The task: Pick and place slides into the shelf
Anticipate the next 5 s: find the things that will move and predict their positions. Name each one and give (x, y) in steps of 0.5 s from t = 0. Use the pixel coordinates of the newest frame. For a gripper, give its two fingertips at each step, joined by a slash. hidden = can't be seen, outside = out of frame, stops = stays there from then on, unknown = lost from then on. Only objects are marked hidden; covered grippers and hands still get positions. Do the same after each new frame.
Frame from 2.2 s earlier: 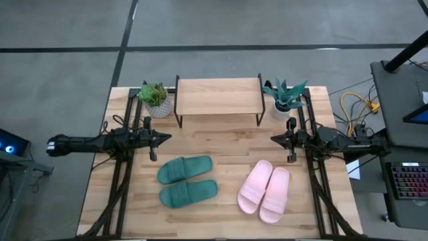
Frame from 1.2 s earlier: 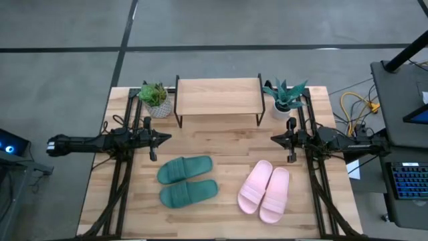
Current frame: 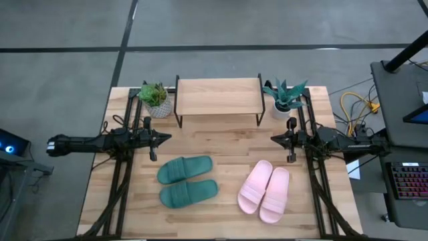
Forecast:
robot's left gripper: (171, 137)/(171, 137) (171, 137)/(171, 137) (171, 137)/(171, 137) (170, 133)/(170, 133) (162, 126)/(162, 126) (163, 125)/(163, 125) (167, 127)/(167, 127) (166, 126)/(166, 126) (164, 125)/(164, 125) (166, 126)/(166, 126) (168, 127)/(168, 127)
robot's right gripper: (270, 138)/(270, 138) (270, 138)/(270, 138) (270, 138)/(270, 138) (271, 137)/(271, 137) (272, 135)/(272, 135) (276, 132)/(276, 132) (278, 134)/(278, 133) (262, 134)/(261, 128) (252, 154)/(252, 147) (254, 184)/(255, 177) (244, 203)/(244, 198)

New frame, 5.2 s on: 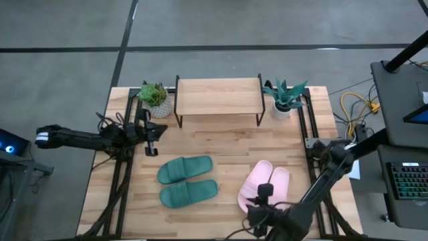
pink slide: (255, 187) (255, 187) (255, 187) (256, 185) (256, 184) (256, 183) (250, 187) (236, 182) (233, 157) (235, 130) (225, 110)
robot's right gripper: (246, 204)/(247, 199) (251, 214)/(252, 203) (249, 206)/(250, 198) (250, 198)/(250, 190) (251, 194)/(251, 188) (251, 191)/(251, 191) (243, 194)/(243, 194) (232, 189)/(232, 189) (231, 163)/(231, 163) (232, 137)/(232, 136) (224, 110)/(224, 110)

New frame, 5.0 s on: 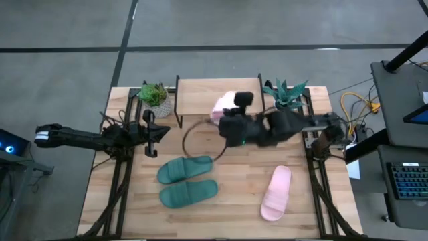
pink slide: (225, 110) (197, 111) (191, 96) (192, 95) (194, 93) (192, 94) (190, 95) stops
robot's right gripper: (224, 110)/(224, 110) (198, 109)/(198, 109) (192, 98)/(192, 98) (193, 96)/(193, 96) (193, 99)/(193, 99) (190, 101)/(190, 101) (188, 103)/(188, 103) (188, 102)/(188, 102) (187, 101)/(187, 101) (187, 102)/(187, 101) (187, 105)/(187, 100)

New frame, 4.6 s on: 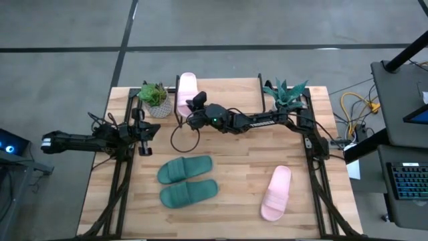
robot's right gripper: (187, 103)/(187, 101) (188, 105)/(187, 99) (188, 106)/(187, 100) (185, 110)/(185, 103) (194, 114)/(193, 106) (222, 121)/(222, 115) (234, 146)/(234, 140) (257, 181)/(258, 175) (263, 197)/(265, 190) (260, 215)/(264, 205) (256, 229)/(259, 219)

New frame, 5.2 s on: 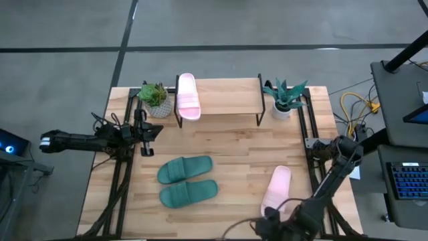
pink slide: (276, 193) (276, 193) (276, 193) (276, 193) (276, 193) (276, 193) (276, 194) (272, 193) (251, 177) (236, 145) (232, 119)
robot's left gripper: (164, 128)/(164, 128) (164, 128)/(164, 128) (164, 128)/(164, 128) (165, 128)/(165, 128) (165, 128)/(165, 128) (165, 128)/(165, 128) (165, 128)/(165, 128) (165, 128)/(165, 128) (165, 128)/(165, 128) (176, 140)/(176, 142) (191, 123)/(194, 130)
robot's right gripper: outside/(256, 235) (272, 210)/(278, 200) (274, 193)/(278, 184) (274, 192)/(277, 184) (274, 197)/(277, 188) (273, 203)/(276, 194) (273, 201)/(274, 198) (270, 203)/(270, 203) (249, 192)/(249, 192) (234, 155)/(234, 155) (228, 127)/(228, 127)

